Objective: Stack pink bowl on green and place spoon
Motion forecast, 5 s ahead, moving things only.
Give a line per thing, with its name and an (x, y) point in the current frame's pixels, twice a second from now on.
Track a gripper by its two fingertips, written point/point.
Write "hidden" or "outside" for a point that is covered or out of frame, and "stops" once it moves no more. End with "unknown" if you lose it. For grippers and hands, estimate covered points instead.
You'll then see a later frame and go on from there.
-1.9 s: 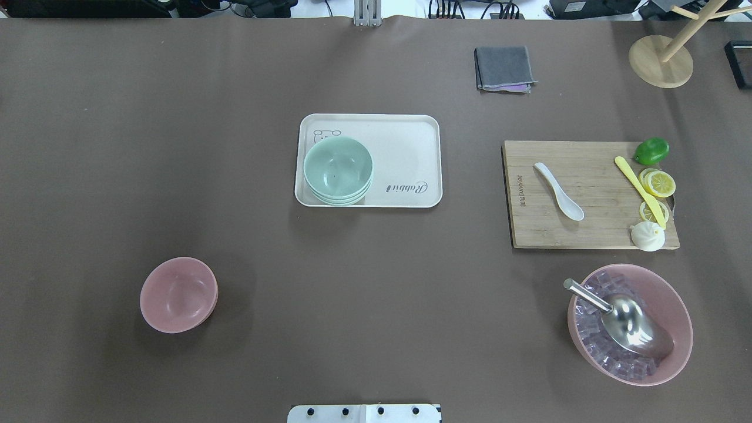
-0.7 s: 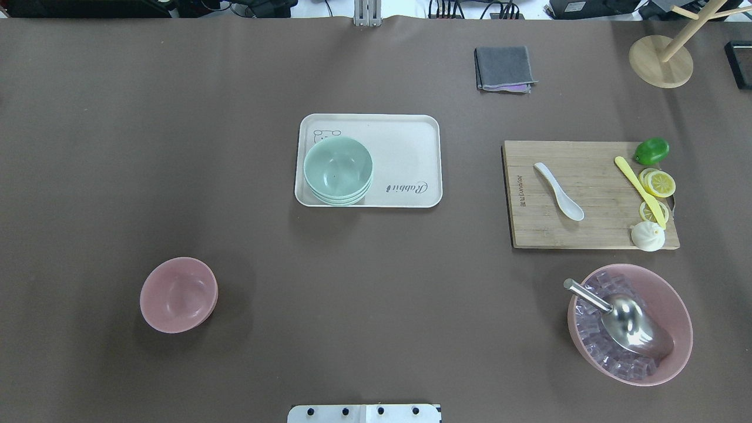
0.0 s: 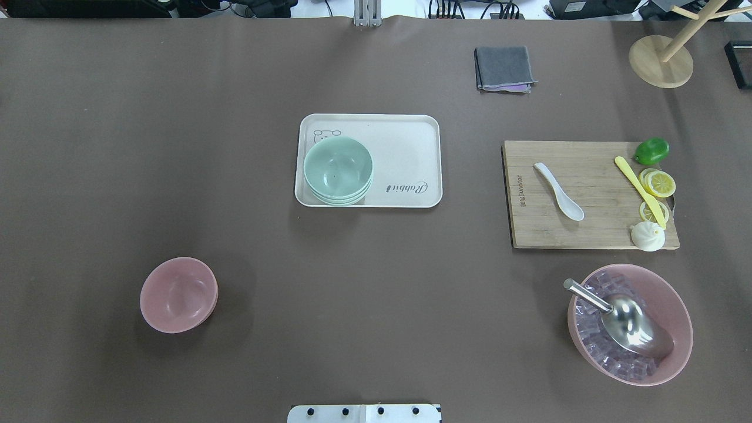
robot's left gripper: outside outside outside outside outside outside outside (28, 160)/(74, 147) (102, 228)/(145, 216) (126, 284)/(167, 275) (123, 301)/(157, 295)

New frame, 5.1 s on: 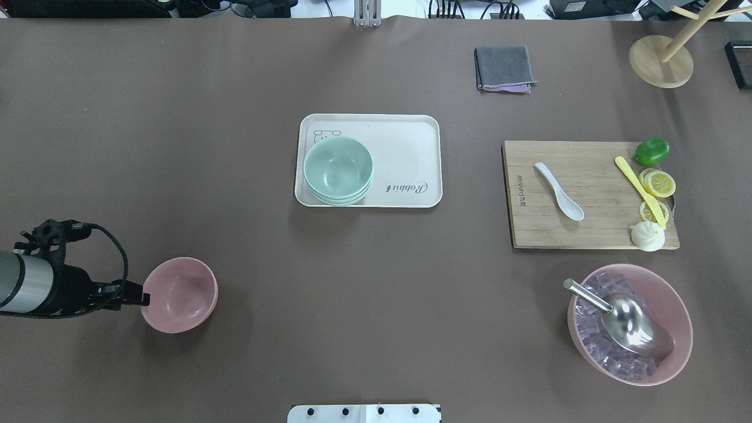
small pink bowl: (179, 295) (177, 295) (178, 296) (179, 296) (185, 257) (196, 206) (219, 187) (226, 181) (229, 180) (232, 178) (249, 170)
white ceramic spoon: (562, 195) (562, 195) (562, 195) (562, 195) (562, 195) (562, 195) (562, 195) (562, 195) (562, 195) (562, 190) (563, 177)
robot's left gripper: (120, 304)/(149, 299) (129, 304)/(150, 301) (137, 304)/(156, 302) (151, 305)/(153, 304) (140, 265)/(141, 264) (165, 222)/(167, 221) (187, 203)/(188, 202) (194, 198)/(196, 197) (197, 196)/(199, 195) (199, 195)/(200, 194) (214, 185)/(216, 184)
robot's right gripper: outside outside outside outside (734, 133)/outside (601, 135)/(645, 128) (552, 163)/(589, 150) (534, 186)/(567, 172) (539, 190)/(565, 179) (547, 185)/(554, 182) (548, 165)/(555, 163)

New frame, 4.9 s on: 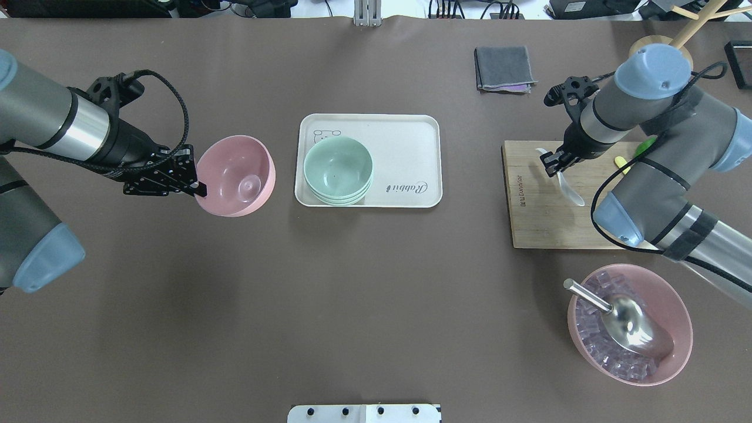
small pink bowl: (235, 175) (284, 157) (324, 151) (331, 156) (336, 159) stops
white ceramic spoon: (564, 181) (560, 165) (557, 154) (555, 152) (546, 150) (523, 145) (500, 141) (459, 139) (382, 145) (349, 150) (340, 152)
robot's left gripper: (204, 191)/(205, 191) (257, 163)/(258, 162) (292, 168)/(293, 167) (302, 175)/(303, 174) (305, 174)/(306, 173) (305, 171)/(309, 169) (277, 149)/(312, 132) (197, 123)/(236, 99) (109, 148)/(147, 131) (95, 154)/(133, 138) (94, 154)/(132, 138)
robot's right gripper: (547, 173)/(554, 170) (548, 152)/(554, 150) (542, 144)/(548, 142) (539, 142)/(546, 140) (539, 141)/(546, 140) (539, 141)/(545, 140) (522, 133)/(529, 132) (446, 123)/(453, 124) (373, 128)/(381, 129) (336, 133)/(344, 135) (329, 136)/(346, 138)

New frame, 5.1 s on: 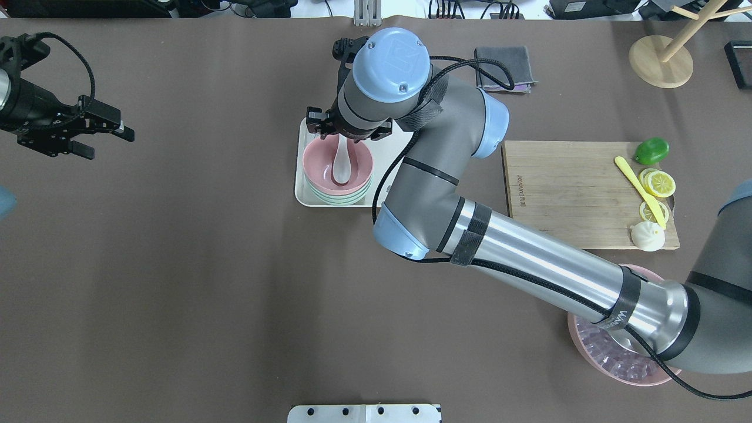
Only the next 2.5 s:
robot's left gripper: (94, 153)/(131, 137) (39, 118)/(79, 103) outside outside outside outside
robot's right gripper: (325, 135)/(351, 138) (357, 123)/(402, 128) (541, 120)/(589, 113) (742, 121)/outside outside outside

